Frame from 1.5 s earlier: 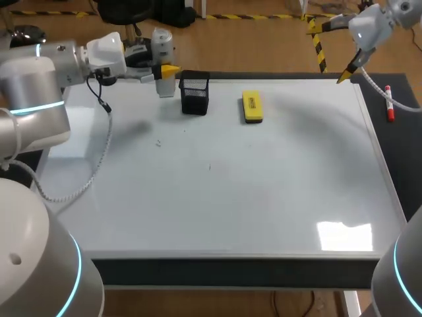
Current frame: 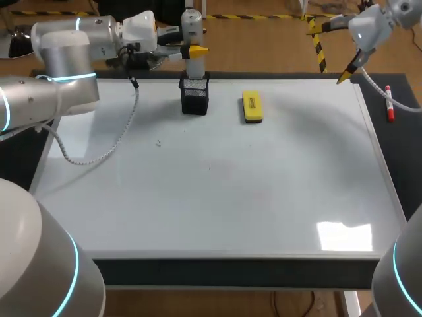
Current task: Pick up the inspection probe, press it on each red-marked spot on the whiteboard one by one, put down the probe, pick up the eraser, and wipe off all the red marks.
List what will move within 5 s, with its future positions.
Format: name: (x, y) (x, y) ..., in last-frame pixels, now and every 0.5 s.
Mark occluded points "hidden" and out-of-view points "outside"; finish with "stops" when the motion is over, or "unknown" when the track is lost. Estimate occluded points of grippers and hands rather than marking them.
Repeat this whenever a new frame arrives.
gray inspection probe: (194, 45) (192, 50) (191, 55) (192, 61) (193, 69) (193, 74) (194, 76) (195, 78) stops
robot's left gripper: (202, 39) (200, 43) (199, 49) (200, 55) (200, 64) (200, 68) (201, 70) (201, 70) (201, 69) (200, 66) (191, 59)

